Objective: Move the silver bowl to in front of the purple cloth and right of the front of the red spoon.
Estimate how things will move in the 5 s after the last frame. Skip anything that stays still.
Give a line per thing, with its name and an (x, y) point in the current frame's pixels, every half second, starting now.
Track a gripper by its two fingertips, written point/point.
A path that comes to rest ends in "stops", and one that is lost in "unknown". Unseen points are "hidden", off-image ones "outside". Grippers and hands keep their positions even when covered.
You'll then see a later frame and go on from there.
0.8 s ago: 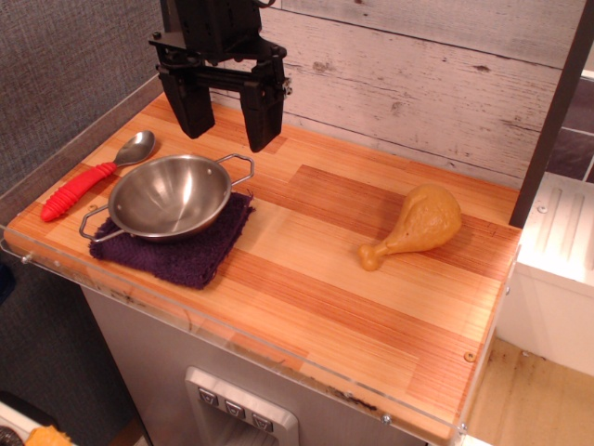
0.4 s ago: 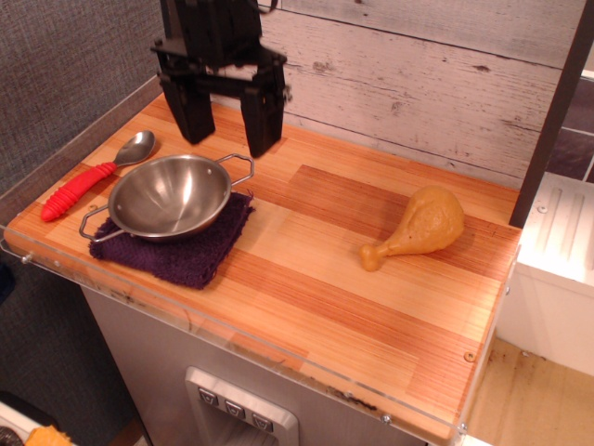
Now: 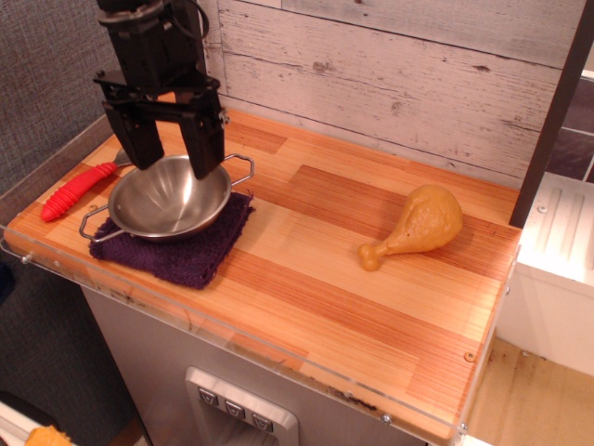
silver bowl: (170, 198) (170, 198) (172, 201) (176, 207) (165, 214) (161, 167) (184, 113) (212, 134) (225, 147) (232, 149) (233, 150)
black robot gripper: (150, 164)/(207, 174) (174, 215)/(226, 231) (193, 234)/(234, 254) (204, 239)/(229, 255) (191, 220)/(206, 230) (178, 151)/(191, 158) (193, 90)/(207, 96) (232, 117)/(245, 125) (252, 141)/(269, 151) (228, 134)/(274, 140) (211, 120)/(269, 133)

